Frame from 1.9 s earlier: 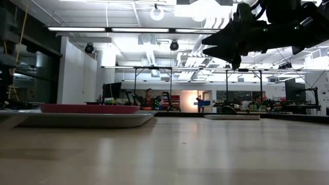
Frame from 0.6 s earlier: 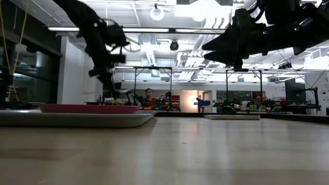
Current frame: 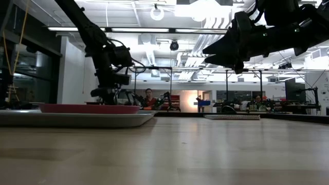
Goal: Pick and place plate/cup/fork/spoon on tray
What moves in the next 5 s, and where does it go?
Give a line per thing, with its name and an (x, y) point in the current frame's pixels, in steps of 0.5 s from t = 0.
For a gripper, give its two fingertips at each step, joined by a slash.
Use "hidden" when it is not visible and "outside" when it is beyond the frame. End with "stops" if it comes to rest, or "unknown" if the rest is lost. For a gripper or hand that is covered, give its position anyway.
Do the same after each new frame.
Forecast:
robot's left gripper: (115, 108)/(115, 108) (114, 111)/(114, 111) (114, 110)/(113, 111) (121, 84)/(121, 87) (130, 52)/(129, 45) (120, 29)/(118, 22) (118, 25)/(115, 19) (117, 31)/(114, 24) (117, 29)/(115, 22) (117, 29)/(115, 22) (118, 25)/(116, 18)
robot's right gripper: (203, 52)/(204, 60) (203, 52)/(204, 60) (203, 52)/(204, 60) (202, 51)/(204, 59) (201, 34)/(202, 44) (201, 32)/(202, 41) (201, 34)/(203, 43) (201, 37)/(203, 46) outside outside/(249, 6) outside

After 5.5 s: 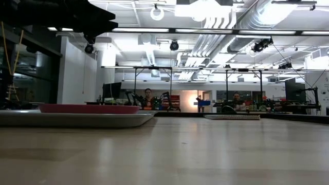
translucent orange cup: hidden hidden hidden hidden hidden (284, 16) (160, 27) (127, 57) (148, 72) (163, 77) (157, 76)
grey tray: (75, 119) (75, 119) (75, 119) (75, 119) (75, 119) (75, 119) (75, 119) (75, 119) (76, 119) (81, 119) (82, 119)
red plate: (89, 109) (89, 109) (89, 109) (89, 109) (89, 109) (89, 109) (89, 109) (89, 109) (91, 109) (96, 109) (96, 109)
robot's right gripper: outside outside outside outside outside outside outside (143, 36)/(143, 36) (160, 53)/(160, 53) (178, 60)/(178, 60) (162, 51)/(162, 51)

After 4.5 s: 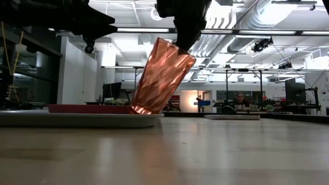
translucent orange cup: (163, 78) (158, 76) (153, 75) (152, 74) (150, 68) (147, 60) (143, 60) (144, 68) (139, 77) (136, 78) (140, 79)
robot's left gripper: (118, 29)/(115, 22) (118, 30)/(115, 23) (118, 35)/(116, 28) (126, 48)/(126, 41) (127, 63)/(126, 61) (129, 73)/(129, 73) (131, 81)/(131, 81) (132, 80)/(132, 80) (125, 67)/(125, 67) (123, 65)/(123, 65) (123, 65)/(123, 65)
robot's right gripper: (177, 60)/(177, 60) (161, 50)/(161, 50) (168, 55)/(168, 55) (167, 56)/(167, 56) (165, 47)/(165, 47) (161, 42)/(161, 42) (150, 41)/(150, 41) (145, 44)/(145, 45) (141, 51)/(141, 51) (138, 49)/(140, 51) (140, 48)/(143, 53)

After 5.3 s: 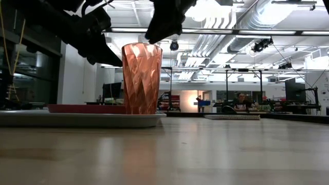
robot's left gripper: (123, 65)/(123, 65) (119, 72)/(119, 72) (112, 42)/(112, 42) (95, 29)/(95, 29) (88, 41)/(88, 41) (88, 37)/(88, 37) (87, 47)/(87, 47) (87, 46)/(87, 46) (87, 46)/(87, 46) (87, 46)/(87, 46) (88, 53)/(87, 53)
robot's right gripper: (146, 39)/(149, 44) (175, 46)/(175, 49) (202, 49)/(202, 51) (225, 36)/(225, 42) (235, 30)/(233, 37) (256, 34)/(255, 39) (256, 41)/(256, 41) (255, 45)/(255, 45) stops

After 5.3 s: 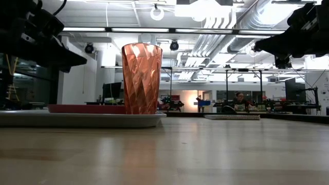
robot's left gripper: (87, 62)/(87, 62) (87, 40)/(87, 40) (84, 24)/(83, 24) stops

